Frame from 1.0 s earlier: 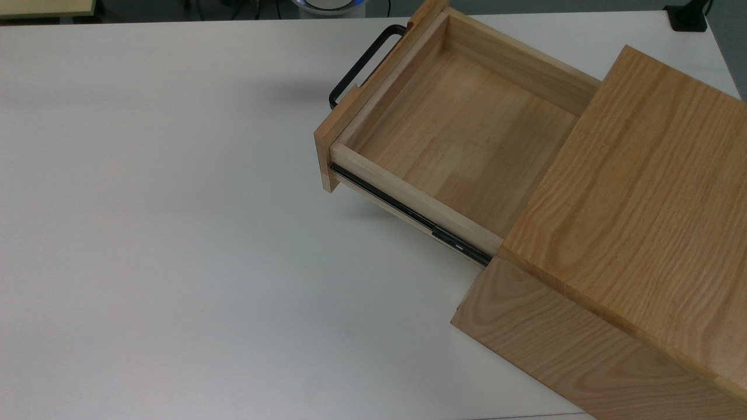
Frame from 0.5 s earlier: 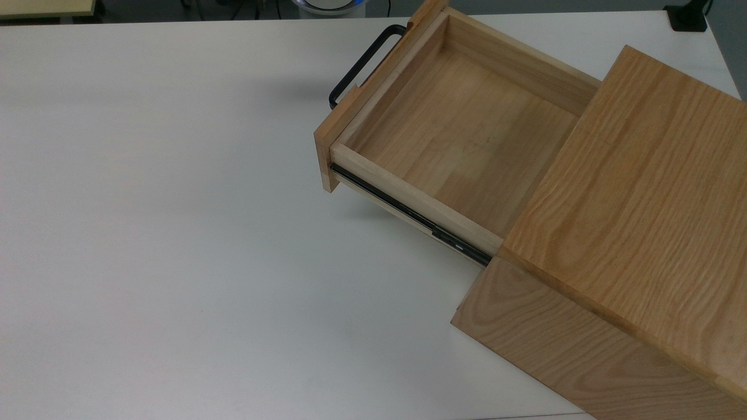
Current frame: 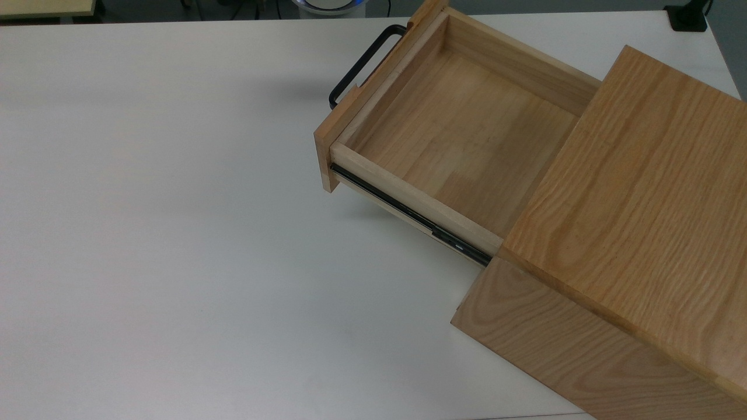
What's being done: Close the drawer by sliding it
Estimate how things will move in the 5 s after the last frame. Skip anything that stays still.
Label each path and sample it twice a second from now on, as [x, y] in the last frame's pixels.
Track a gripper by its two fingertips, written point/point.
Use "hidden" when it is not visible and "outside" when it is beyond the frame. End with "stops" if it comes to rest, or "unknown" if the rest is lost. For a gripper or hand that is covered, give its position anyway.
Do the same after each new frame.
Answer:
wooden drawer with black handle: [460, 138] [460, 138] [460, 138] [460, 138] [460, 138] [460, 138] [489, 153] [549, 184] [609, 215] [629, 227] [633, 229]
robot gripper: outside outside outside [239, 9]/[245, 7] [278, 18]/[284, 15] [338, 51]/[344, 48] [385, 82]/[390, 78] [430, 135]/[435, 130] [484, 164]/[491, 160] [503, 176]/[510, 173] [504, 177]/[511, 174]

